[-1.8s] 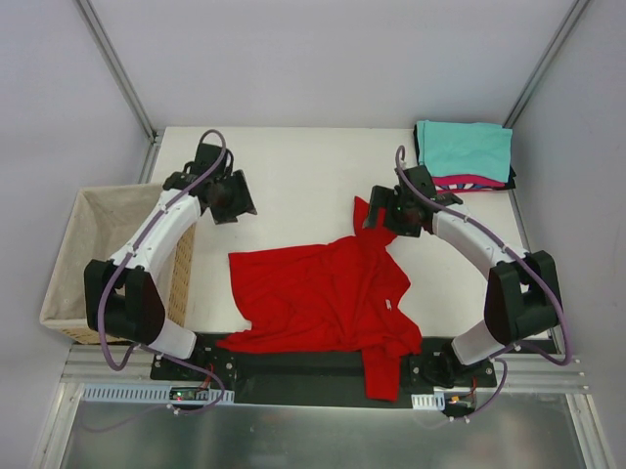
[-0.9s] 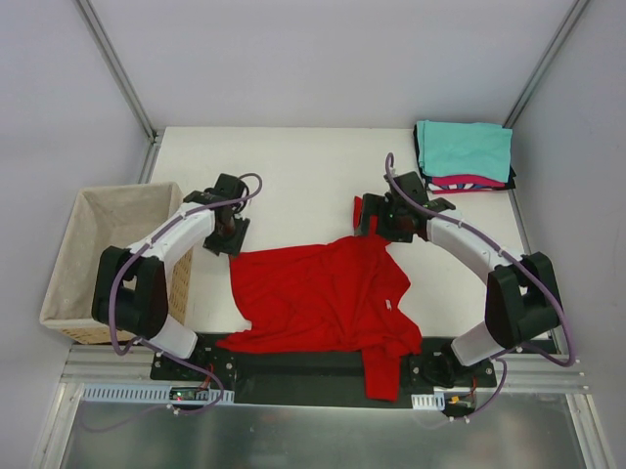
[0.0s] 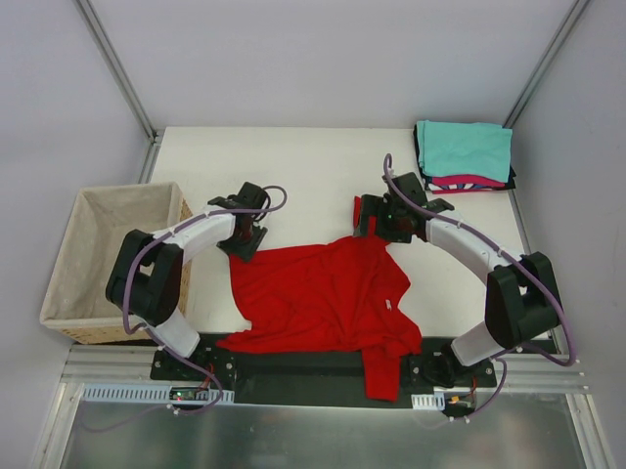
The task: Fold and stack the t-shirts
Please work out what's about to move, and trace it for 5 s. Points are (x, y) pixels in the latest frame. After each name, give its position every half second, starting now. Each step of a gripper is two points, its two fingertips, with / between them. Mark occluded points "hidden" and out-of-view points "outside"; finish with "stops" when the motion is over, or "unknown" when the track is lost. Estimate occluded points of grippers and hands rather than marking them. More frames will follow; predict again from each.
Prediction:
robot's left gripper: (230, 252)/(243, 259) (227, 249)/(240, 256) (230, 254)/(241, 260) (234, 256)/(240, 259) (234, 254)/(235, 255) (228, 252)/(229, 253) (223, 246)/(224, 247) (220, 244)/(221, 245) stops
robot's right gripper: (355, 234)/(385, 238) (355, 235)/(385, 239) (355, 235)/(385, 239) (355, 235)/(385, 238) (363, 231)/(394, 235) (391, 207)/(420, 216) (380, 194)/(405, 205) (392, 191)/(413, 205) (391, 195)/(405, 209) (395, 203)/(403, 212) (396, 206)/(402, 213)

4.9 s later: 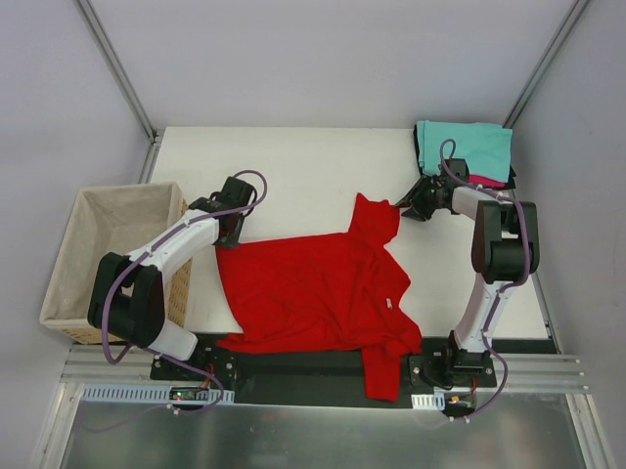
red t-shirt: (325, 293) (325, 293) (325, 293) (325, 293) (325, 293) (325, 293) (325, 293) (324, 292) (309, 258) (310, 233) (319, 215)
robot's left gripper: (219, 243)/(220, 243) (219, 242)/(220, 242) (221, 242)/(222, 242) (222, 241)/(223, 241) (223, 241)/(224, 241) (223, 241)/(225, 242) (223, 241)/(225, 242) (223, 238)/(224, 238) (201, 162)/(203, 162) (174, 133)/(176, 133) (104, 92)/(106, 92)
robot's right gripper: (396, 206)/(402, 213) (388, 206)/(394, 212) (413, 202)/(424, 208) (399, 203)/(412, 205) (396, 211)/(409, 213) (391, 204)/(403, 206) (397, 205)/(397, 205) (404, 210)/(404, 210) (439, 145)/(439, 145) (477, 118)/(477, 118) (554, 97)/(554, 97)

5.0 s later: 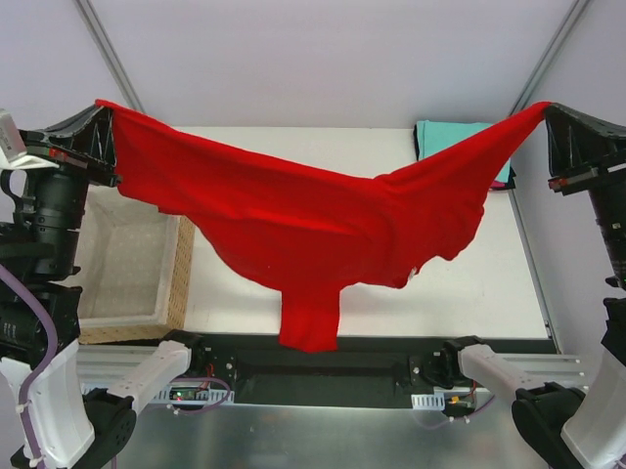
red t-shirt: (319, 217) (328, 184) (334, 148) (330, 140) (320, 268) (325, 247) (304, 162) (283, 205) (373, 197) (325, 207) (310, 260)
robot's left gripper: (105, 98)/(107, 99) (110, 44)/(112, 44) outside (38, 22)/(40, 22) (15, 107)/(17, 108) (150, 27)/(152, 27) (22, 22)/(24, 23) outside (150, 27)/(151, 28) (64, 52)/(66, 53) outside
robot's right gripper: (550, 101)/(550, 101) (609, 51)/(609, 51) outside outside outside outside outside outside outside outside outside

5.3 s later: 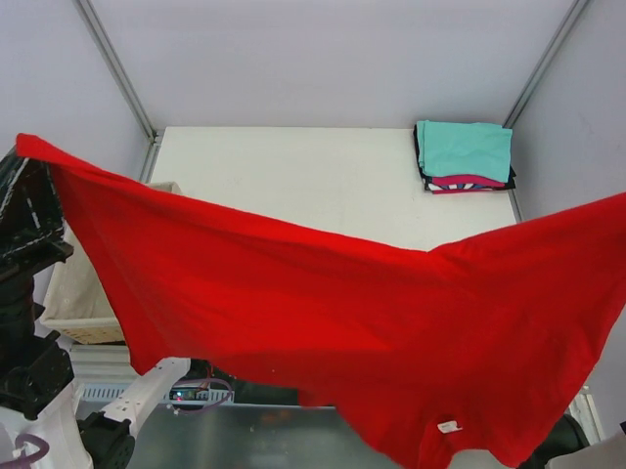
red t-shirt: (342, 313) (364, 259) (310, 211) (313, 322) (353, 366) (363, 249) (331, 250) (294, 267) (277, 273) (283, 268) (280, 254)
robot's left gripper: (28, 129)/(30, 131) (64, 119)/(66, 120) (86, 135)/(88, 136) (24, 229)/(26, 231) (46, 225)/(48, 227) (91, 130)/(93, 132) outside outside (8, 96)/(11, 98) outside (45, 130)/(48, 131)
robot's right gripper: outside outside (575, 1)/(575, 1) outside outside outside outside outside outside outside outside

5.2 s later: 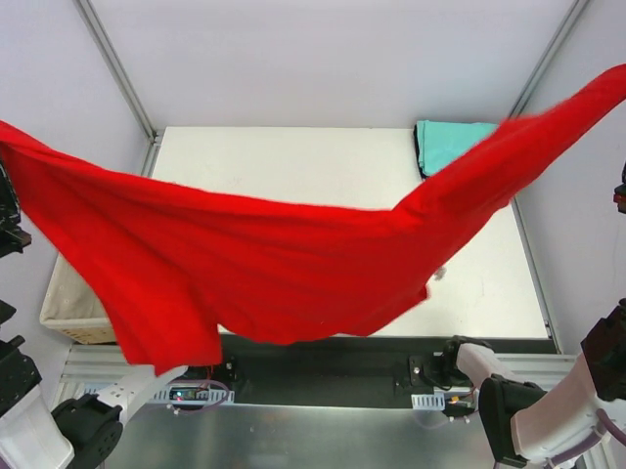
red t-shirt: (279, 249) (318, 246) (329, 294) (330, 351) (345, 333) (343, 243) (318, 222) stops
robot's left gripper: outside (26, 111)/(29, 112) outside/(1, 170) outside (55, 187)/(57, 189) (208, 153)/(210, 153) (216, 141)/(217, 140) (226, 144)/(227, 143) (210, 133)/(240, 124) (233, 163)/(264, 154) (234, 244)/(265, 236)
robot's right gripper: outside outside outside outside outside (438, 69)/(438, 69) (401, 96)/(401, 96) (387, 99)/(387, 99) (372, 101)/(400, 102) (333, 170)/(364, 165) (350, 251)/(381, 246)

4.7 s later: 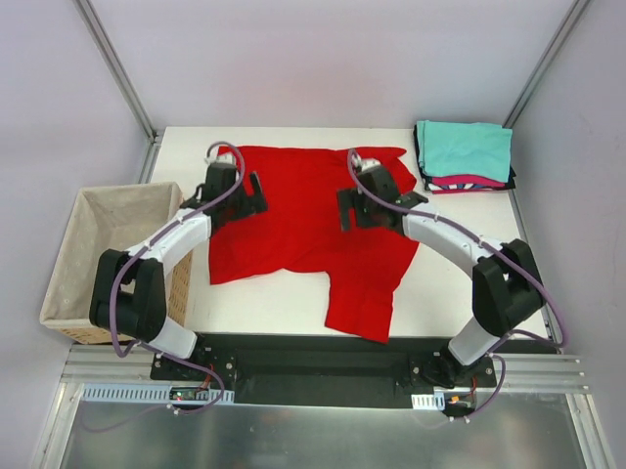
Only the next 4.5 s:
red t-shirt: (317, 222) (316, 223) (314, 226) (313, 228) (313, 228) (314, 228) (322, 239) (327, 246) stops
robot's left gripper: (236, 212)/(267, 203) (234, 251)/(265, 243) (230, 266)/(262, 257) (217, 280)/(250, 268) (209, 249)/(244, 236) (202, 249)/(238, 238) (203, 251)/(240, 240) (205, 231)/(242, 222) (230, 231)/(264, 228) (231, 236)/(263, 233)
robot's right gripper: (343, 222)/(374, 217) (348, 260)/(379, 255) (354, 286)/(386, 279) (379, 287)/(414, 282) (374, 257)/(406, 248) (375, 268)/(406, 259) (388, 300)/(418, 287) (376, 267)/(412, 257) (382, 235)/(413, 228) (380, 234)/(411, 229)

